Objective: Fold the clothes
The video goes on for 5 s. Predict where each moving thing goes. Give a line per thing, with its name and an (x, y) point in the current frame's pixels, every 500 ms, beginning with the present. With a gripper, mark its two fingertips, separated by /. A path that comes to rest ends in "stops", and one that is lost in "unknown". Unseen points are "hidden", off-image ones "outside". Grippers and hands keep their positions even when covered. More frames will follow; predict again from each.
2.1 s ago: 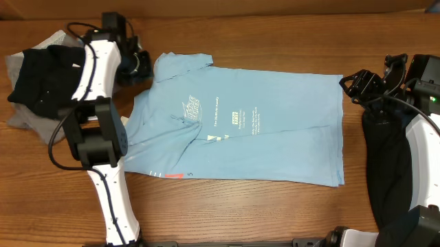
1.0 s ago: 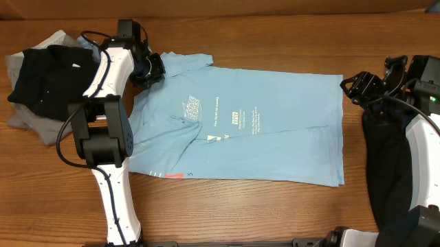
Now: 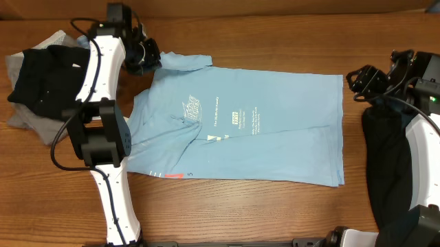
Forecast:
light blue T-shirt: (234, 124) (234, 124) (234, 124) (234, 124) (234, 124) (234, 124) (234, 126) (226, 133) (219, 143) stops
robot's left gripper: (159, 64)/(160, 64) (156, 54)/(157, 54) (161, 59)/(161, 59) (157, 48)/(157, 48) (156, 48)/(156, 48) (156, 49)/(156, 49) (145, 65)/(145, 65) (131, 68)/(131, 68) (123, 102)/(123, 102) (121, 110)/(122, 109) (118, 113)/(120, 112)
robot's right gripper: (348, 76)/(365, 88) (343, 72)/(356, 82) (337, 76)/(348, 85) (334, 77)/(344, 83) (332, 81)/(333, 82) (338, 79)/(338, 79) (341, 83)/(341, 83) (342, 107)/(342, 107) (341, 129)/(342, 129) (348, 144)/(349, 145) (345, 145)/(356, 152)

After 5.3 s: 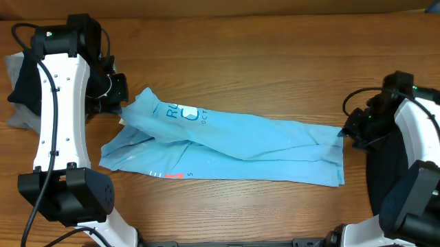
robot's left gripper: (118, 113)/(120, 112) (117, 112)/(120, 111) (118, 111)/(120, 111) (118, 111)/(120, 111) (117, 111)/(120, 111) (115, 112)/(122, 111) (120, 110)/(136, 107) (134, 112)/(150, 110) (137, 106)/(155, 105) stops
robot's right gripper: (338, 136)/(351, 145) (327, 144)/(339, 154) (334, 147)/(339, 151) (340, 153)/(340, 153) (339, 166)/(348, 173) (334, 152)/(350, 164) (334, 168)/(337, 172) (333, 172)/(343, 181) (331, 171)/(340, 179) (335, 180)/(335, 180) (339, 168)/(355, 182)

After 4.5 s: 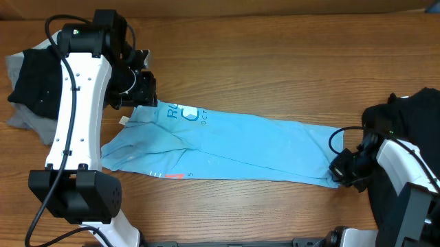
robot's left gripper: (138, 106)/(155, 105) (138, 105)/(155, 104) (143, 110)/(161, 110) (143, 132)/(164, 130) (139, 134)/(156, 129) (146, 144)/(163, 142) (152, 148)/(158, 147) (152, 145)/(153, 145) (147, 149)/(157, 148) (151, 153)/(151, 153) (154, 140)/(154, 140)
robot's right gripper: (335, 180)/(335, 180) (339, 168)/(355, 182) (337, 139)/(352, 153) (343, 125)/(360, 141) stops

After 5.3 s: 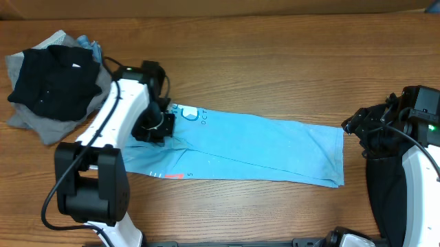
robot's left gripper: (163, 144)/(163, 144) (167, 150)/(167, 150) (174, 154)/(174, 154) (176, 157)/(176, 157) (177, 159)/(178, 159) (181, 159)/(181, 159) (162, 149)/(191, 154) (147, 132)/(163, 131) (147, 153)/(154, 151) (147, 155)/(160, 150) (154, 158)/(162, 154)

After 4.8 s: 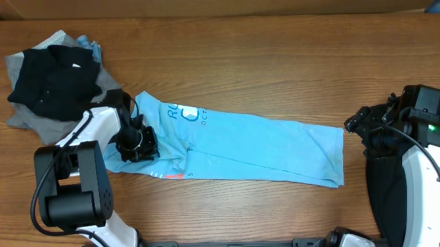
robot's left gripper: (154, 157)/(159, 155) (154, 162)/(165, 156) (153, 153)/(163, 148) (163, 157)/(173, 152) (166, 154)/(169, 152) (163, 159)/(173, 154) (161, 157)/(172, 152) (170, 155)/(171, 155) (163, 152)/(163, 152) (141, 154)/(141, 154) (128, 155)/(142, 151)

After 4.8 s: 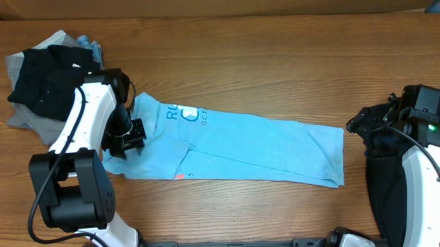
light blue T-shirt: (217, 146) (217, 146) (217, 146) (217, 146) (217, 146) (217, 146) (218, 148) (232, 144) (214, 145) (208, 145) (208, 145)
robot's left gripper: (126, 158)/(140, 154) (153, 140)/(166, 138) (179, 135)/(195, 139) (152, 135)/(168, 134) (141, 133)/(156, 130) (142, 132)/(157, 129) (144, 132)/(157, 129) (135, 113)/(150, 111) stops
robot's right gripper: (347, 124)/(368, 142) (347, 124)/(368, 142) (346, 123)/(369, 143) (347, 140)/(365, 161) (333, 153)/(348, 170) (324, 152)/(333, 162) (332, 164)/(332, 164) (345, 141)/(345, 141) (277, 133)/(277, 133) (237, 142)/(238, 142) (234, 141)/(242, 144)

